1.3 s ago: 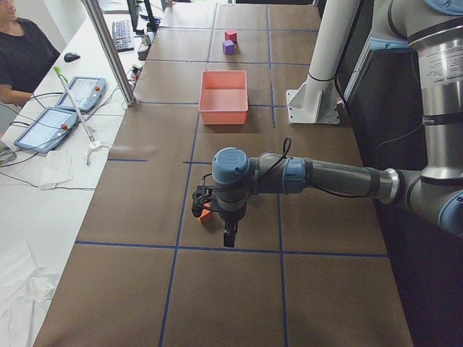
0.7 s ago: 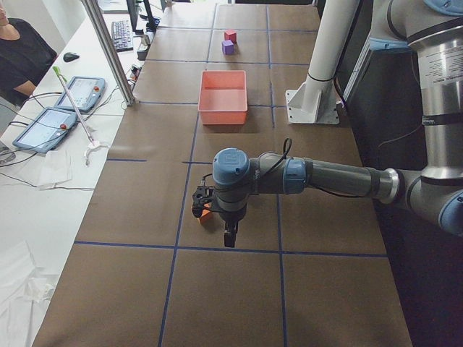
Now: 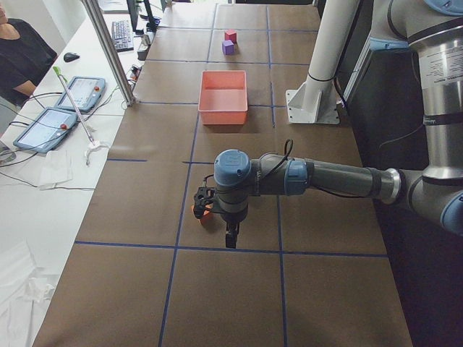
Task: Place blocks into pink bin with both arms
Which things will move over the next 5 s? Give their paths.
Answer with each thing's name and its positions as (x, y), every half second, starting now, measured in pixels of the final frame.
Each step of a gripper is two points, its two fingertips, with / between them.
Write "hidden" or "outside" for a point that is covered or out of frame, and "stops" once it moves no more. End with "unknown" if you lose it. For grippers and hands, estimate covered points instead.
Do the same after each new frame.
red block: (231, 37) (231, 37) (231, 37) (231, 37) (231, 37) (231, 37) (230, 34) (229, 31) (228, 35) (230, 59) (231, 83)
robot's left gripper: (233, 244)/(236, 218) (234, 244)/(238, 218) (237, 243)/(240, 217) (238, 243)/(241, 217) (237, 241)/(240, 215) (237, 239)/(240, 213) (239, 239)/(242, 213) (239, 238)/(242, 211) (240, 238)/(243, 212) (237, 231)/(241, 205) (232, 211)/(239, 187)
robot's right gripper: (249, 5)/(247, 0) (245, 9)/(242, 4) (240, 20)/(235, 15) (238, 29)/(231, 23) (234, 36)/(228, 30) (235, 40)/(229, 34) (236, 43)/(231, 39) (233, 39)/(228, 36) (233, 38)/(229, 35) (238, 62)/(236, 58) (240, 84)/(239, 77)

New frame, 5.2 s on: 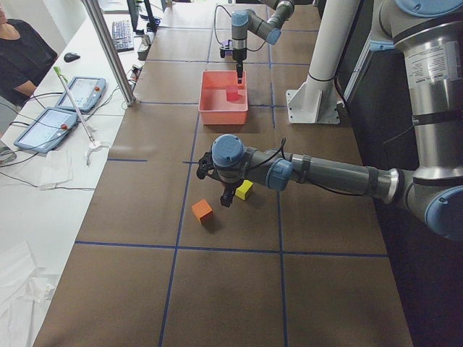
yellow block: (243, 189) (243, 189) (243, 189) (243, 189) (243, 189) (241, 184) (235, 167) hidden hidden (208, 107) (208, 107)
robot's left gripper: (230, 202)/(239, 180) (228, 197)/(239, 179) (229, 192)/(239, 176) (234, 192)/(243, 176) (238, 195)/(247, 180) (238, 197)/(246, 182) (234, 172)/(237, 163) (228, 117)/(229, 107) (224, 95)/(225, 85) (222, 97)/(223, 82) (222, 97)/(223, 81)
robot's right gripper: (241, 86)/(240, 79) (241, 82)/(241, 75) (242, 57)/(242, 51) (240, 49)/(241, 44) (239, 48)/(241, 43) (238, 45)/(240, 40) (240, 39)/(239, 32) (237, 35)/(236, 28) (236, 37)/(233, 29) (230, 45)/(226, 39) (228, 50)/(223, 46)

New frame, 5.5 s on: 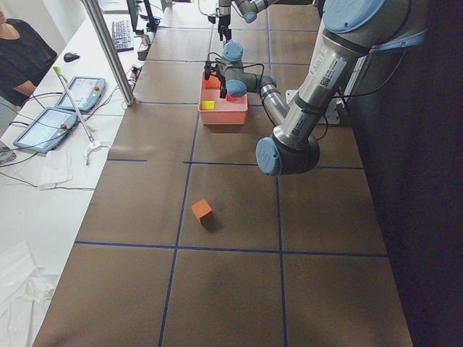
purple block: (227, 48) (227, 48) (227, 46) (227, 52) (227, 62) (230, 72) (228, 78) (225, 83) (221, 87) stops
robot's left gripper: (222, 97)/(223, 82) (222, 98)/(223, 82) (222, 96)/(223, 80) (211, 122)/(217, 106) (198, 152)/(209, 137) (190, 166)/(202, 151) (187, 173)/(199, 157) (182, 183)/(196, 168) (177, 198)/(194, 184) (187, 209)/(203, 195) (194, 212)/(210, 198)
robot's right gripper: (229, 49)/(223, 45) (230, 51)/(225, 46) (231, 52)/(228, 49) (227, 54)/(225, 52) (227, 69)/(227, 67) (230, 79)/(230, 76) (227, 79)/(228, 75) (224, 75)/(226, 70) (223, 61)/(225, 56) (225, 55)/(228, 50) (227, 57)/(229, 52)

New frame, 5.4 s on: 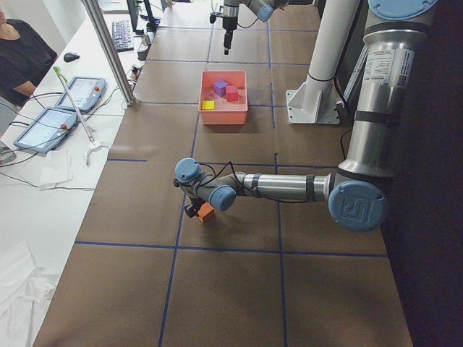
orange block: (204, 212) (206, 211) hidden hidden hidden (224, 107) stops
robot's left gripper: (198, 215)/(214, 201) (199, 218)/(215, 204) (200, 200)/(209, 190) (211, 126)/(215, 116) (229, 96)/(231, 86) (234, 99)/(237, 83) (222, 120)/(226, 102) (220, 163)/(230, 145) (209, 202)/(222, 182) (216, 234)/(227, 210) (221, 237)/(231, 212)
robot's right gripper: (227, 57)/(230, 52) (228, 58)/(230, 53) (232, 51)/(234, 46) (232, 45)/(234, 40) (232, 43)/(233, 37) (232, 41)/(232, 35) (231, 28)/(230, 22) (230, 14)/(228, 8) (232, 8)/(230, 2) (234, 5)/outside (237, 6)/(235, 0)

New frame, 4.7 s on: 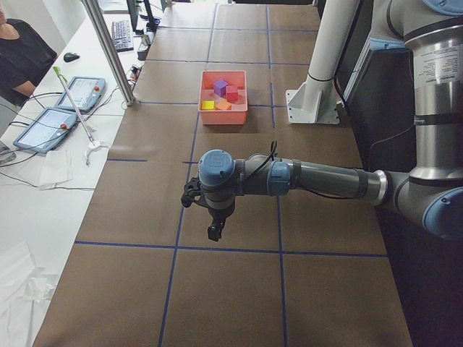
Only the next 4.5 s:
robot's left gripper: (219, 236)/(229, 212) (226, 239)/(235, 215) (230, 243)/(238, 217) (229, 245)/(237, 219) (229, 245)/(236, 219) (221, 247)/(230, 222) (222, 249)/(228, 222) (226, 254)/(231, 227) stops

